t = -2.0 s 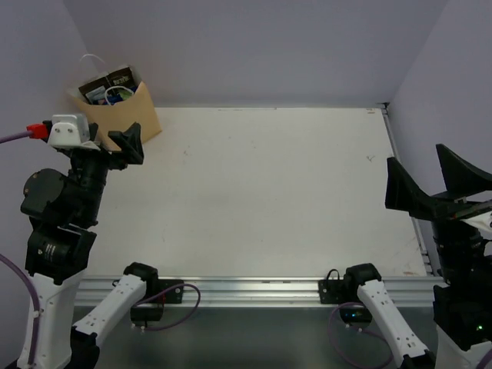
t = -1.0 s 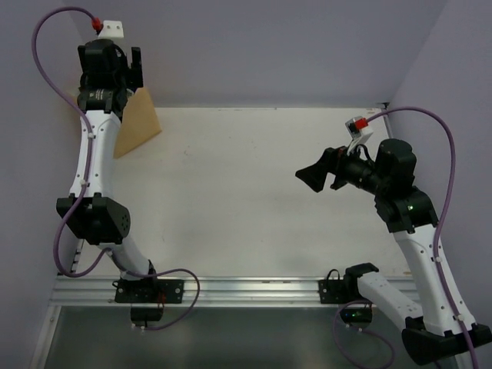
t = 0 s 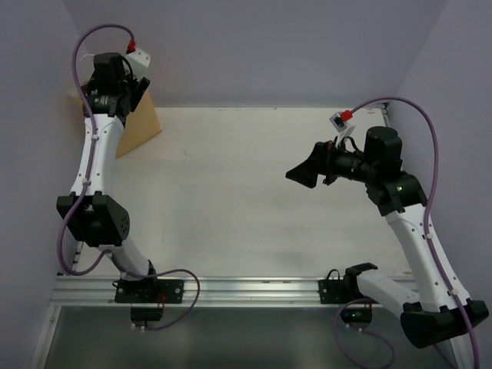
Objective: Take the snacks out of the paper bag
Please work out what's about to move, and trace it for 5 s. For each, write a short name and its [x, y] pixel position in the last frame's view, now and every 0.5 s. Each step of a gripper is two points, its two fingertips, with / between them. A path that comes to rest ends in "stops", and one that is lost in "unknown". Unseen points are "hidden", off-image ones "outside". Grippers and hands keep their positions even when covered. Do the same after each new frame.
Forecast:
brown paper bag: [118, 113] [118, 113] [124, 118] [156, 140] [184, 153] [199, 158] stops
brown Kettle chips bag: [109, 91] [109, 91] [115, 96] [129, 109] hidden [193, 139] [193, 139] [193, 139] [193, 139] [193, 139] [196, 137]
teal Fox's candy bag: hidden hidden hidden hidden [200, 143] [218, 152] [218, 152] [218, 152] [218, 152] [218, 152] [223, 151]
robot's left gripper: [101, 82]/[126, 96] [104, 81]/[112, 85] [121, 82]/[121, 82] [172, 98]/[172, 98] [225, 125]/[233, 131] [184, 92]/[216, 107] [163, 99]/[186, 108] [164, 96]/[186, 106] [164, 106]/[186, 118] [169, 115]/[181, 121] [179, 114]/[180, 114]
robot's right gripper: [287, 173]/[303, 167] [286, 173]/[302, 167] [286, 173]/[302, 167] [291, 175]/[306, 166] [294, 177]/[310, 166] [294, 186]/[310, 173] [296, 190]/[312, 177] [297, 199]/[312, 184] [294, 199]/[309, 186] [291, 192]/[307, 180] [292, 191]/[307, 178]

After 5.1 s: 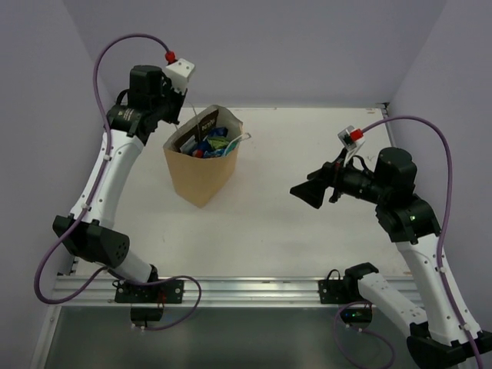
brown paper bag: [202, 157] [185, 151] [206, 167] [206, 167] [206, 167] [205, 167] [207, 169] stops
small green snack packet: [218, 142] [198, 157] [226, 164] [227, 164] [225, 163] [233, 157] [260, 166] [276, 183] [274, 185] hidden hidden
small light blue snack packet: [214, 153] [179, 161] [216, 178] [217, 178] [216, 178] [215, 178] [216, 180] [218, 183] [218, 183] [218, 183] [248, 172]
blue, white and red snack bag: [205, 146] [187, 147] [209, 170] [209, 171] [209, 171] [208, 170] [210, 172] stops
brown Kettle chips bag: [198, 136] [183, 136] [207, 156] [207, 156] [206, 156] [205, 155] [207, 158] [211, 162] stops
teal Fox's candy bag: [224, 151] [191, 167] [220, 180] stops
robot's left gripper: [179, 108]/[179, 108] [185, 97]/[185, 97] [200, 124]/[200, 124] [203, 123]/[203, 123] [204, 123]/[204, 123] [201, 123]/[201, 123] [200, 130]/[200, 130] stops
robot's right gripper: [291, 188]/[307, 176] [287, 178]/[303, 165] [240, 181]/[254, 164] [227, 175]/[238, 161] [222, 173]/[230, 162] [233, 163]/[233, 162] [294, 155]/[294, 155] [281, 169]/[298, 173] [242, 175]/[259, 177] [217, 188]/[231, 193] [222, 185]/[222, 185]

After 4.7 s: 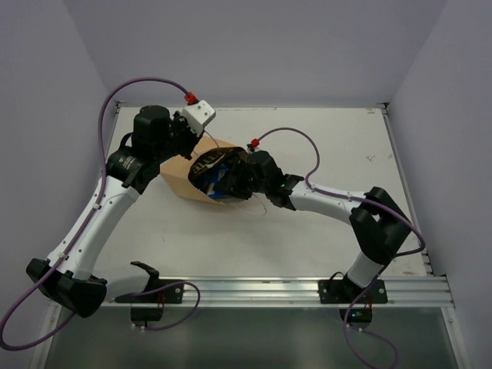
small light blue snack packet: [218, 183] [272, 164] [300, 176] [304, 181] stops
blue, white and red snack bag: [214, 174] [213, 171] [213, 170] [215, 172] [213, 172] [213, 174] [218, 173] [251, 165] [291, 146] [299, 145] [293, 157]
robot's right gripper: [215, 187]/[224, 191] [243, 169]/[243, 169] [304, 174]/[305, 174] [281, 161]/[298, 169] [225, 164]/[237, 169] [205, 177]/[216, 183] [204, 176]/[204, 176] [239, 169]/[239, 169] [306, 135]/[306, 135] [290, 145]/[297, 150] [253, 166]/[266, 165]

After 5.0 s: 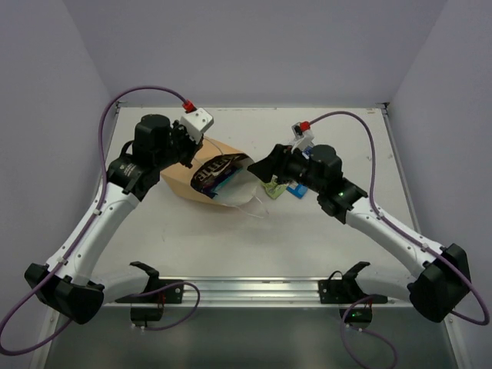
brown paper bag: [211, 173] [211, 173] [213, 176] [215, 178] [216, 176] [217, 178] [219, 179] [217, 183] [207, 184] [209, 182] [209, 180]
brown Kettle chips bag: [214, 168] [213, 170] [215, 171] [238, 171] [296, 149] [333, 112] [337, 141] [340, 150] stops
blue salt and vinegar chips bag: [203, 187] [203, 187] [202, 189] [200, 189] [198, 185] [200, 187] [202, 190] [198, 192] [188, 186] [189, 183] [191, 182]
teal Fox's candy bag: [223, 181] [223, 182] [224, 184] [226, 185] [224, 183] [227, 183] [228, 186] [225, 190] [213, 191] [212, 189] hidden
robot's left gripper: [202, 144]/[202, 144] [204, 145]/[204, 145] [202, 142]/[202, 142] [194, 137]/[194, 137] [193, 135]/[193, 135] [199, 137]/[199, 137] [203, 142]/[203, 142] [205, 149]/[205, 149] [207, 147]/[207, 147] [209, 139]/[209, 139] [211, 134]/[211, 134]
robot's right gripper: [249, 167]/[262, 166] [211, 170]/[225, 173] [215, 174]/[215, 174] [243, 153]/[244, 153] [303, 113]/[303, 113] [335, 86]/[335, 86] [328, 163]/[336, 169] [269, 170]/[286, 167] [227, 204]/[237, 187] [219, 191]/[225, 178] [197, 206]/[202, 195]

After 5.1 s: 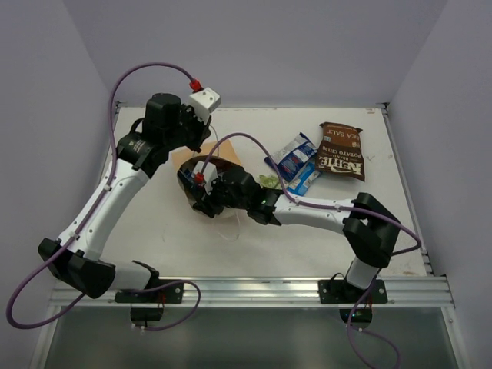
blue salt and vinegar chips bag: [191, 182] [192, 183] [206, 177] [257, 184] [327, 167] [328, 194] [337, 221] stops
robot's left gripper: [210, 133]/[210, 133] [210, 134]/[210, 134] [205, 130]/[205, 130] [199, 134]/[199, 134] [194, 133]/[194, 133] [196, 133]/[196, 133] [198, 132]/[198, 132] [199, 132]/[199, 132] [203, 130]/[203, 130] stops
robot's right gripper: [194, 206]/[199, 195] [189, 199]/[195, 191] [206, 191]/[206, 191] [269, 165]/[269, 165] [337, 157]/[337, 157] [331, 199]/[346, 206] [333, 181]/[352, 184] [251, 204]/[261, 190] [215, 192]/[219, 177] [215, 192]/[218, 176] [219, 188]/[219, 185]

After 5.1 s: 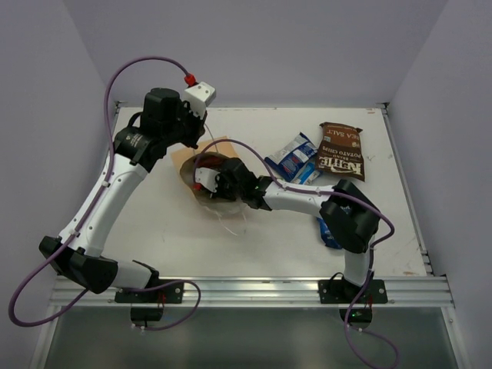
brown paper bag: [211, 175] [212, 177] [214, 181] [215, 182] [213, 178] [207, 171] [200, 168] [192, 177] [197, 181] [204, 179] [211, 178]
teal Fox's candy bag: hidden hidden [221, 184] [221, 184] [239, 182] [271, 190] [264, 229] [271, 234] stops
purple Fox's candy bag: [216, 173] hidden hidden hidden [222, 188] [220, 181] [210, 180] [198, 187] [203, 188] [207, 184] [210, 180]
robot's left gripper: [204, 130]/[204, 130] [204, 131]/[204, 131] [203, 134]/[203, 134] [203, 139]/[203, 139] [195, 134]/[195, 134] [177, 129]/[177, 129] [167, 123]/[167, 123] [181, 134]/[181, 134] [199, 140]/[199, 140] [212, 144]/[212, 144] [213, 145]/[213, 145]
robot's right gripper: [219, 189]/[220, 185] [221, 190]/[221, 190] [224, 182]/[224, 182] [225, 189]/[225, 188] [251, 152]/[251, 152] [281, 179]/[281, 179] [262, 226]/[262, 225] [265, 205]/[273, 194] [206, 205]/[209, 188] [199, 211]/[202, 197] [210, 207]/[215, 192]

